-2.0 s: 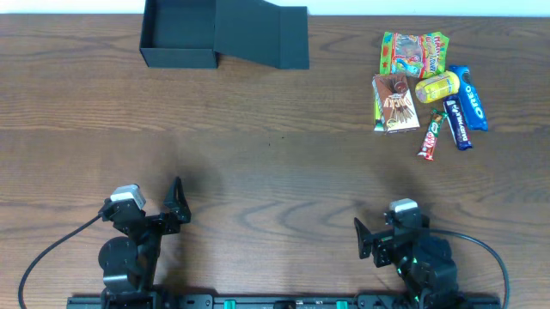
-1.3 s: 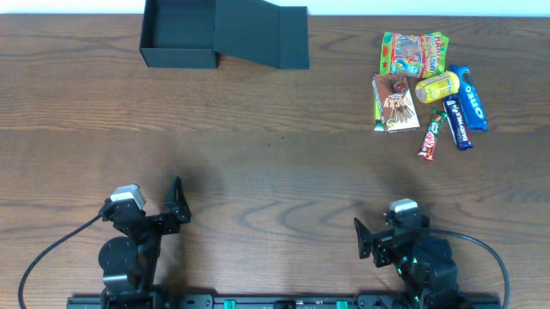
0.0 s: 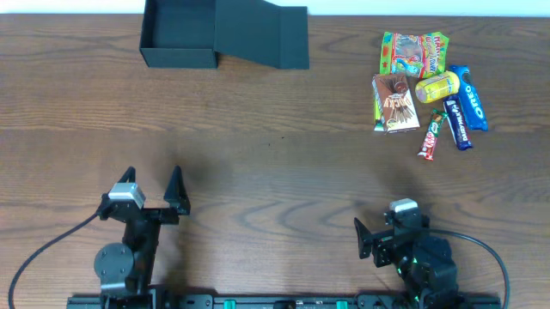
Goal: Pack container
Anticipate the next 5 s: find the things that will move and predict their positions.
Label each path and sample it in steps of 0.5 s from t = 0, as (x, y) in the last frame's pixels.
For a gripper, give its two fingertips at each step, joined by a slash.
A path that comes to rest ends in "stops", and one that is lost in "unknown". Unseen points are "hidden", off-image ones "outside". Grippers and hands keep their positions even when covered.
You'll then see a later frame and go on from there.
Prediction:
black box with hinged lid: (222, 33) (222, 33) (222, 33) (222, 33) (222, 42) (224, 65) (225, 69) (226, 69) (227, 68) (230, 67) (252, 69)
left gripper: (132, 167)/(178, 167) (96, 110)/(160, 108) (103, 17)/(163, 19) (155, 36)/(198, 36) (162, 55)/(201, 57) (168, 69)/(205, 69) (144, 40)/(192, 40) (113, 26)/(165, 26) (128, 59)/(158, 58) (142, 87)/(152, 85) (182, 95)/(194, 98)

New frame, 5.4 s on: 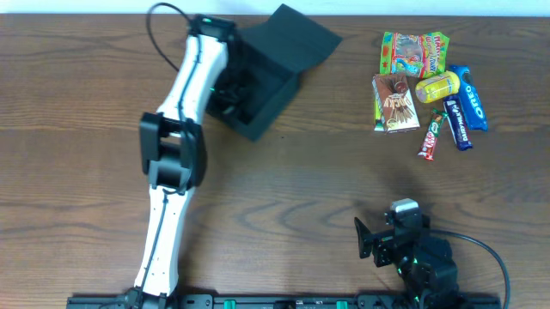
black box with hinged lid: (270, 71) (307, 83) (363, 105) (355, 101) (352, 102) (350, 102) (346, 101) (343, 97) (334, 94) (313, 95) (303, 101)
brown Pocky box: (396, 103) (404, 114) (439, 163) (445, 171) stops
green Pretz pack: (392, 103) (394, 106) (403, 119) stops
yellow candy bottle: (437, 87) (440, 89) (448, 96) stops
blue Oreo pack: (469, 97) (471, 97) (479, 97) stops
left gripper: (215, 101)/(227, 109) (254, 125)/(268, 129) (281, 142)/(293, 137) (276, 136)/(290, 133) (275, 119)/(288, 122) (274, 103)/(286, 111) (272, 93)/(283, 105) (268, 95)/(279, 105) (262, 98)/(272, 105) (248, 105)/(260, 109) (246, 113)/(258, 115)

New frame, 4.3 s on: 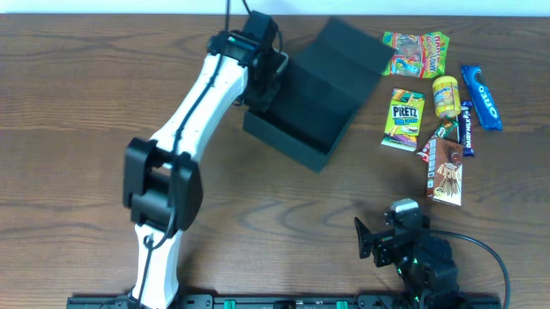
black box with hinged lid: (316, 93) (306, 99) (296, 106) (289, 105) (281, 104) stops
left gripper: (249, 103)/(260, 107) (247, 110)/(258, 113) (244, 117)/(256, 119) (239, 120)/(251, 121) (233, 122)/(246, 122) (230, 121)/(243, 121) (230, 118)/(242, 118) (229, 117)/(244, 117) (222, 103)/(268, 103) (223, 96)/(269, 96) (225, 89)/(270, 90)
right gripper: (356, 219)/(399, 207) (356, 219)/(399, 207) (356, 219)/(399, 207) (356, 219)/(399, 207) (356, 219)/(399, 207) (356, 219)/(399, 207) (356, 219)/(399, 207) (356, 219)/(399, 207) (356, 218)/(399, 207) (355, 212)/(399, 201) (355, 206)/(400, 196)

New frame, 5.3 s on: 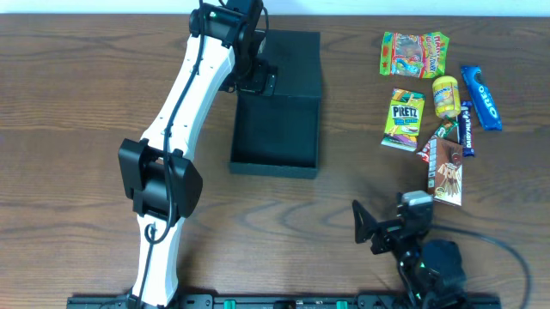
colourful Haribo gummy bag: (413, 55) (413, 55) (413, 55) (413, 55) (413, 55) (413, 55) (413, 55) (413, 54) (410, 51) (387, 45) (324, 64)
left gripper: (226, 84)/(271, 86) (226, 83)/(271, 84) (230, 73)/(274, 75) (232, 70)/(275, 72) (232, 70)/(275, 73) (232, 71)/(275, 74) (231, 72)/(274, 75) (230, 73)/(273, 76) (229, 73)/(272, 76) (208, 66)/(251, 68) (156, 54)/(201, 52)
right gripper: (355, 202)/(400, 193) (371, 176)/(406, 180) (389, 127)/(430, 134) (391, 78)/(438, 89) (406, 39)/(450, 46) (431, 33)/(471, 45) (423, 39)/(460, 51) (416, 54)/(442, 62) (422, 52)/(430, 55) (403, 41)/(410, 45) (341, 49)/(348, 56)

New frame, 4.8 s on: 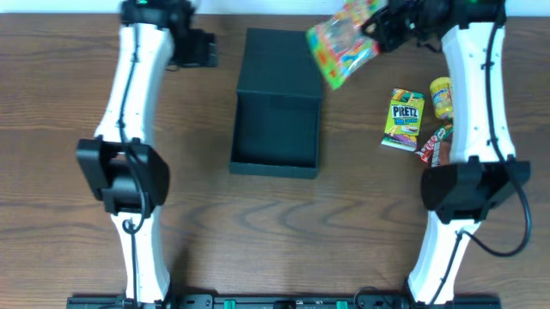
colourful Haribo gummy bag: (347, 40) (278, 112) (256, 134) (264, 127) (267, 131) (266, 138) stops
left gripper: (168, 53)/(212, 53) (134, 55)/(179, 50) (134, 55)/(180, 50) (134, 56)/(180, 51) (134, 56)/(180, 51) (134, 57)/(180, 52) (151, 84)/(180, 81) (200, 104)/(217, 102) (221, 113)/(232, 111) stops
right gripper: (366, 29)/(373, 37) (292, 88)/(298, 94) (266, 115)/(272, 119) (272, 111)/(278, 115) (276, 115)/(282, 118) (281, 99)/(295, 112) (280, 96)/(294, 111) (280, 116)/(288, 124) (276, 127)/(282, 130) (277, 130)/(283, 134) (278, 140)/(284, 145)

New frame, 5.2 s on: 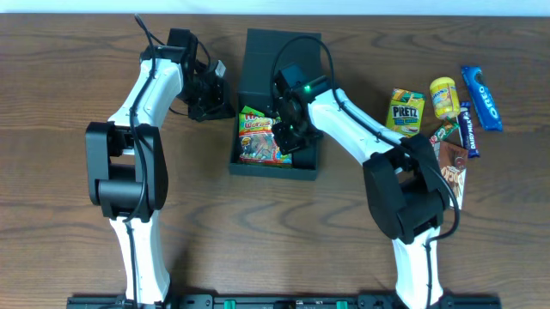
right gripper: (278, 146)/(284, 150) (273, 135)/(279, 139) (392, 72)/(410, 77) (474, 76)/(498, 82) (476, 88)/(504, 94) (473, 97)/(498, 100) (473, 99)/(498, 100) (474, 99)/(496, 100) stops

